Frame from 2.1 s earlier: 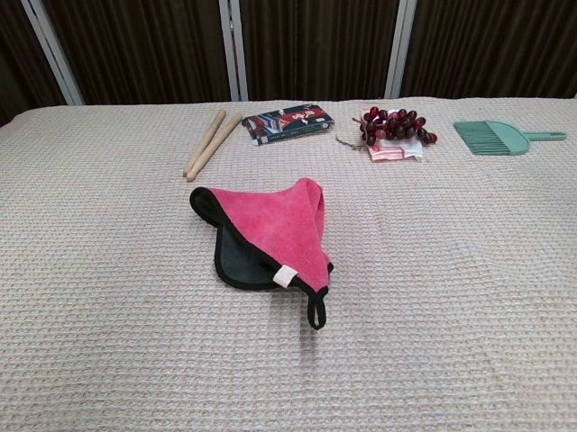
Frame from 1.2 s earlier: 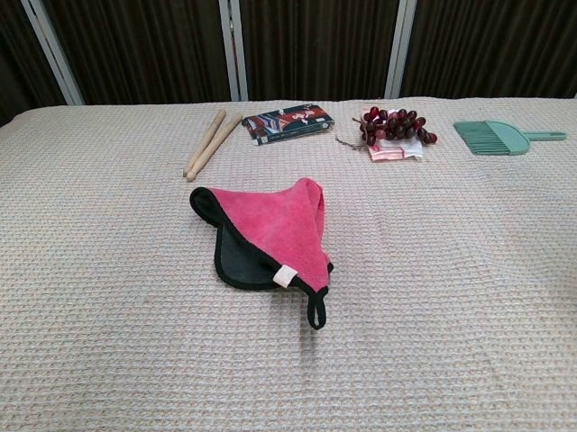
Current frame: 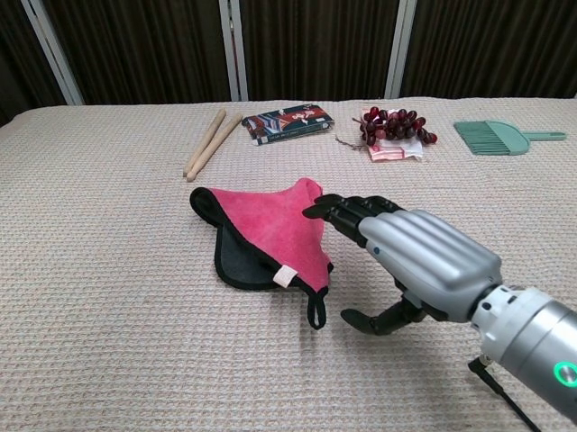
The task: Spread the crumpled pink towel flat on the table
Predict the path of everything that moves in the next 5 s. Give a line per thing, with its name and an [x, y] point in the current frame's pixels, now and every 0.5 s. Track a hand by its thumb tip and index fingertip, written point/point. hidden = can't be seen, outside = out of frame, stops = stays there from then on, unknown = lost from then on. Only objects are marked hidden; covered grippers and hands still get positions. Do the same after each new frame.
pink towel: [270, 234] [270, 234] [269, 231] [269, 231] [270, 231] [270, 227] [271, 166] [280, 146] stops
left hand: outside outside outside outside outside outside outside outside [49, 136]/[46, 50] [124, 164]/[125, 120] [192, 180]/[193, 144]
right hand: [343, 313]/[304, 213] [311, 308]/[281, 215] [307, 260]/[289, 180] [322, 240]/[318, 225] [328, 236]/[326, 224] [325, 203]/[323, 190] [311, 20]/[307, 4] outside outside outside outside

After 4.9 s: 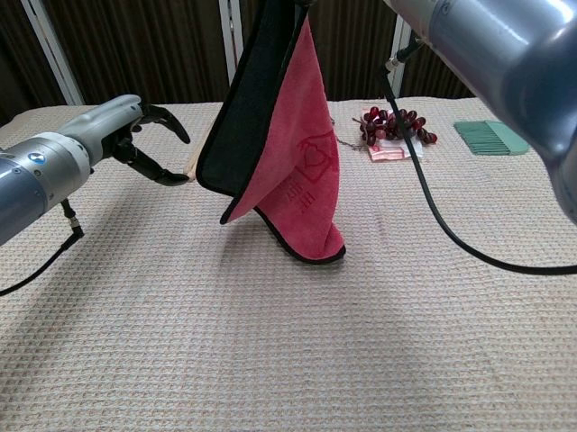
pink towel: [280, 142] [282, 142] [281, 142] [279, 145] [279, 145] [279, 145] [281, 144] [279, 144] [270, 121] [311, 104] [335, 100]
left hand: [188, 178]/[188, 141] [211, 189]/[209, 153] [219, 193]/[215, 155] [207, 191]/[205, 158] [232, 200]/[227, 166] [225, 190]/[220, 175] [227, 190]/[222, 178] [216, 165]/[206, 157] [211, 86]/[203, 71] [233, 31]/[232, 21] [267, 11]/[265, 1]
right hand: outside outside outside [280, 4]/[279, 0] [282, 4]/[280, 0] [288, 4]/[285, 0] [290, 4]/[288, 0] [298, 4]/[296, 0] [330, 4]/[326, 0] outside outside

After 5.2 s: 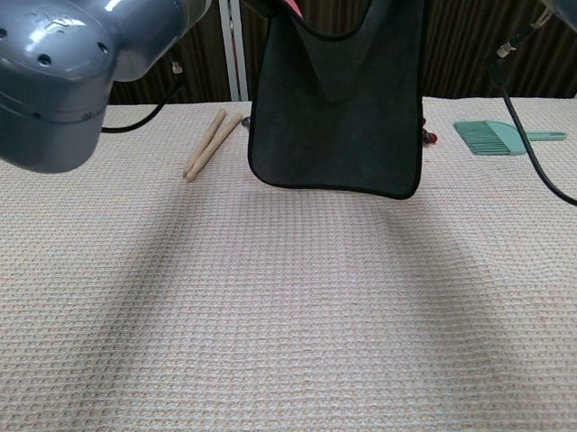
pink towel: [341, 103] [358, 115] [370, 180] [361, 230] [351, 253] [335, 273] [325, 291] stops
left hand: [283, 13]/[279, 2] [288, 51]/[284, 37] [263, 183]/[254, 168] [235, 266]/[220, 251] [220, 303]/[204, 288] [194, 334]/[190, 299] [185, 395]/[230, 283] [146, 367]/[197, 254] [60, 247]/[101, 127] [25, 203]/[61, 87] [22, 200]/[58, 86]
right hand: outside outside [457, 113]/[452, 100] [467, 189]/[464, 176] [470, 225]/[466, 211] [461, 258]/[452, 226] [458, 284]/[434, 183] [491, 267]/[456, 179] [470, 256]/[434, 211] [431, 277]/[397, 242] [417, 286]/[397, 262]

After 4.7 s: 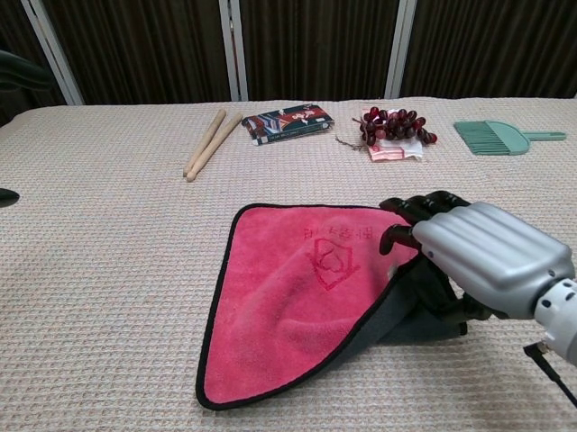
pink towel: [325, 291] [326, 292] [332, 294] [340, 302] [346, 306] [350, 307] [352, 308] [352, 308] [352, 308] [350, 312] [347, 318]
left hand: [18, 196]/[53, 83] [23, 202]/[60, 88] [27, 206]/[65, 90] [26, 208]/[67, 91] [24, 209]/[65, 92] [27, 219]/[72, 101] [60, 236]/[118, 147] [174, 310]/[252, 267] [246, 401]/[319, 373] [233, 423]/[306, 400] [210, 430]/[281, 418]
right hand: [417, 286]/[384, 251] [422, 286]/[406, 267] [461, 296]/[442, 276] [490, 351]/[471, 336] [506, 368]/[447, 283] [558, 326]/[513, 203] outside outside outside outside outside

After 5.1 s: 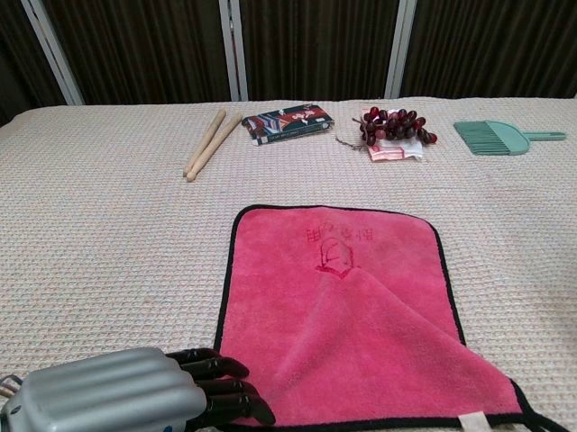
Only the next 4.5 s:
pink towel: [346, 320] [341, 325] [339, 326] [339, 326] [339, 326] [339, 326] [339, 326] [337, 325] [332, 323] [330, 322]
left hand: [202, 430]/[272, 422] [181, 430]/[252, 430] [187, 426]/[262, 371] [200, 374]/[282, 276] [209, 299]/[267, 248] [209, 278]/[259, 237] [214, 276]/[262, 237] [205, 273]/[254, 235] [189, 269]/[239, 231] [195, 265]/[247, 214]

